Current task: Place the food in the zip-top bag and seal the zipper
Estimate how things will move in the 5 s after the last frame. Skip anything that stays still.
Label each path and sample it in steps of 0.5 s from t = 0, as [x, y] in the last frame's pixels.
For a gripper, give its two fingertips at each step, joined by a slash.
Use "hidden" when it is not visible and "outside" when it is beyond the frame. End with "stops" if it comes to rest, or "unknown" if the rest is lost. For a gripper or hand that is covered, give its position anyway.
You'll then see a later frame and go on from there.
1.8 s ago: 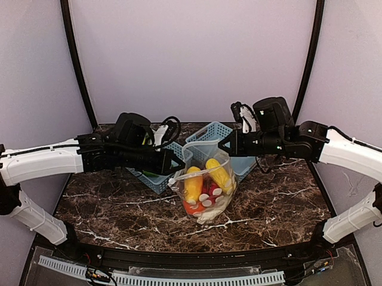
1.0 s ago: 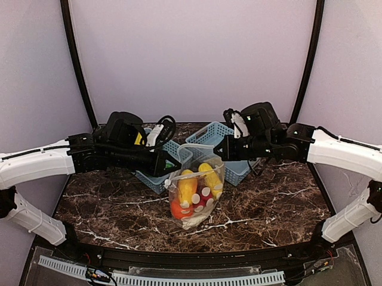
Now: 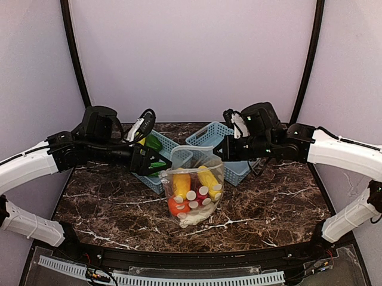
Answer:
robot's left gripper: [159, 159]/[171, 164] [159, 179]/[166, 184] [160, 179]/[164, 182] [162, 177]/[163, 178] [163, 175]/[166, 178] [165, 176]/[168, 178] [166, 175]/[167, 175] [173, 169]/[173, 169] [172, 177]/[172, 177] [168, 178]/[169, 178] [168, 179]/[168, 180]
robot's right gripper: [215, 150]/[215, 150] [215, 150]/[215, 150] [215, 150]/[215, 150] [216, 150]/[216, 150] [217, 150]/[217, 150] [217, 150]/[217, 150] [217, 150]/[217, 150] [230, 141]/[239, 142] [216, 142]/[224, 137] [180, 164]/[182, 154] [169, 171]/[169, 163]

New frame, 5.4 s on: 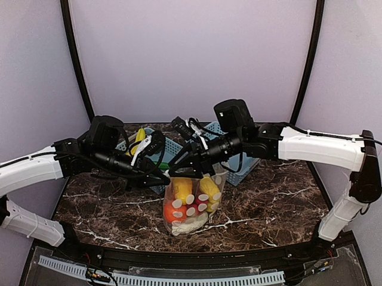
robot's left gripper: [169, 182]/[169, 182] [170, 181]/[170, 182] [170, 181]/[170, 182] [170, 181]/[170, 182] [170, 182]/[170, 183] [169, 181]/[169, 182] [167, 175]/[167, 176] [168, 171]/[168, 171] [167, 167]/[169, 177] [172, 164]/[173, 167] [173, 167]/[173, 170]
robot's right gripper: [170, 174]/[170, 166] [169, 174]/[169, 169] [169, 174]/[168, 169] [170, 174]/[169, 168] [169, 176]/[169, 173] [169, 176]/[169, 175] [171, 170]/[171, 169] [173, 166]/[173, 165] [176, 169]/[177, 169] stops

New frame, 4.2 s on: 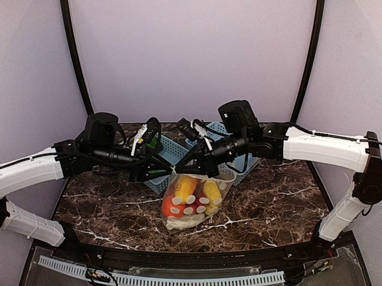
robot's left gripper: [170, 165]/[171, 171] [173, 164]/[174, 168] [173, 170]/[173, 171] [171, 170]/[171, 170] [170, 167]/[170, 167] [169, 165]/[169, 165] [169, 165]/[169, 166] [169, 167]/[169, 168] [171, 170]/[172, 179] [179, 170]/[179, 174] [179, 169]/[179, 169]
robot's right gripper: [176, 170]/[177, 169] [177, 171]/[177, 170] [177, 172]/[177, 171] [177, 172]/[177, 171] [177, 169]/[177, 168] [178, 167]/[178, 167] [179, 168]/[179, 167] [180, 169]/[180, 168] [186, 170]/[186, 170] stops

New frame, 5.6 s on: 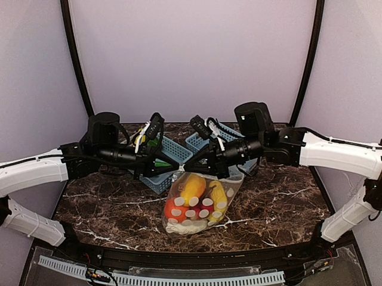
clear polka-dot zip-top bag of food: [201, 199] [201, 200] [203, 200] [208, 203] [207, 203] [208, 204] [208, 204] [209, 201] [207, 200] [206, 197] [206, 195]
robot's left gripper: [177, 165]/[177, 165] [175, 165]/[175, 166] [174, 166]/[175, 166] [166, 162]/[166, 163] [180, 165]/[181, 176] [191, 173]/[191, 178] [191, 176]/[191, 176] [188, 170]/[188, 171] [185, 167]/[185, 168] [175, 165]/[175, 165] [173, 162]/[173, 163]
robot's right gripper: [187, 167]/[187, 166] [188, 168]/[188, 167] [190, 169]/[190, 168] [204, 175]/[204, 174] [200, 176]/[200, 175] [199, 175]/[200, 174] [199, 175]/[199, 174] [198, 171]/[198, 170] [198, 169]/[198, 168] [207, 171]/[207, 170] [207, 170]/[207, 168]

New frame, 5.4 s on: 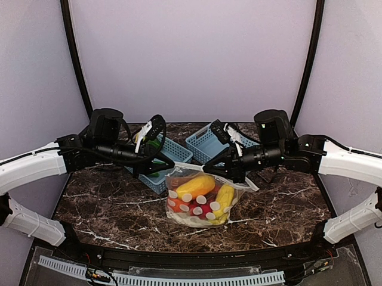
clear polka-dot zip-top bag of food: [205, 194] [198, 195] [191, 195] [190, 195] [190, 195] [193, 193] [195, 191] [196, 191] [196, 193] stops
robot's left gripper: [172, 163]/[172, 163] [164, 162]/[164, 163] [163, 163]/[163, 163] [163, 163]/[163, 163] [162, 162]/[163, 163] [160, 158]/[160, 159] [161, 158]/[161, 158] [161, 158]/[161, 158] [161, 158]/[161, 158] [159, 158]/[159, 158] [158, 157]/[158, 157]
robot's right gripper: [206, 170]/[207, 168] [205, 177]/[209, 169] [190, 174]/[195, 167] [188, 172]/[191, 167] [188, 171]/[190, 169] [189, 168]/[190, 167] [193, 168]/[194, 167] [195, 168]/[196, 167] [197, 170]/[198, 169] [199, 174]/[200, 172] [201, 173]/[201, 172]

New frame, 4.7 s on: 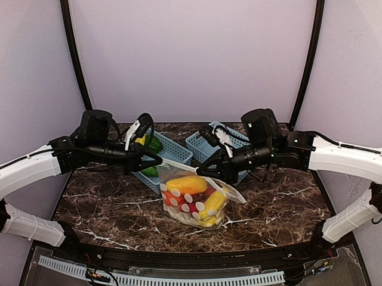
clear polka-dot zip-top bag of food: [196, 194] [200, 200] [207, 209] [205, 207] [205, 206] [205, 204] [202, 196] [194, 194] [164, 184] [161, 188] [164, 189]
robot's left gripper: [159, 158]/[159, 159] [138, 142]/[138, 142] [154, 147]/[160, 161] [189, 165]/[192, 184] [195, 172]/[196, 183] [194, 175]/[195, 176] [182, 164]/[182, 164] [177, 163]/[177, 163] [150, 150]/[150, 150] [154, 159]/[155, 159] [154, 160]/[155, 160]
robot's right gripper: [200, 174]/[200, 173] [219, 191]/[220, 189] [217, 193]/[218, 192] [213, 189]/[213, 188] [213, 187]/[214, 186] [214, 185]/[215, 184] [208, 173]/[208, 171] [205, 172]/[206, 171] [224, 192]/[224, 191] [219, 188]/[223, 181] [206, 208]/[213, 196]

